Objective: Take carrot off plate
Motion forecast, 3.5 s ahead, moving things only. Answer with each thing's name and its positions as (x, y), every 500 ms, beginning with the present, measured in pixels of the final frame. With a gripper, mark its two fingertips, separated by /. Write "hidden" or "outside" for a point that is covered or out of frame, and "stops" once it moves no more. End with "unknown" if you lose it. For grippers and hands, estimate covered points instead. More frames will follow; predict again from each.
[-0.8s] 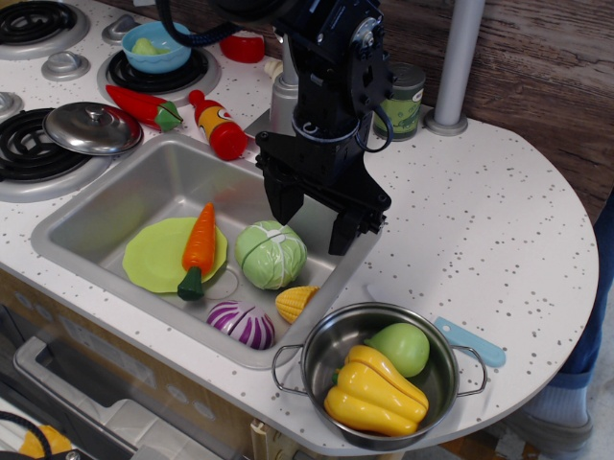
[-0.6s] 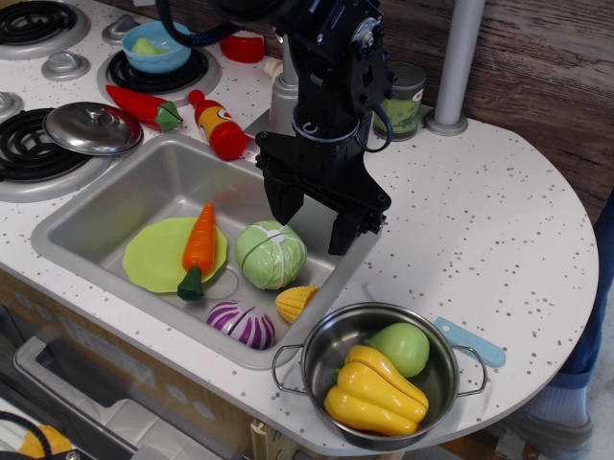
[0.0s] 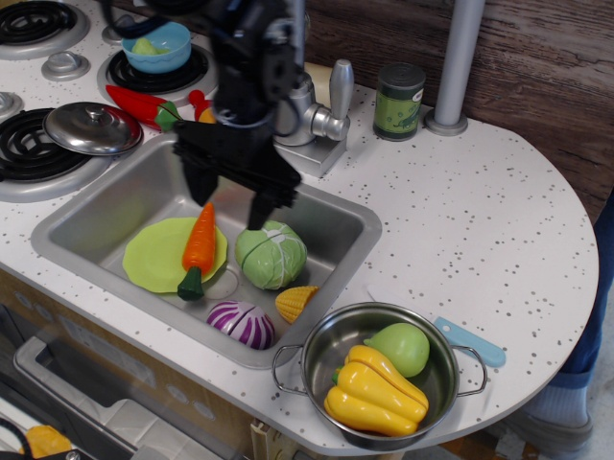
orange toy carrot: (198, 253) (197, 253) (194, 251) (185, 252) (163, 209) (117, 205) (71, 201) (35, 197)
black robot gripper: (201, 205)/(253, 229) (161, 221)/(207, 241) (160, 261)/(201, 280) (170, 253)/(196, 275) (152, 211)/(175, 233) (101, 209)/(123, 232) (50, 207)/(72, 232) (10, 205)/(31, 231)

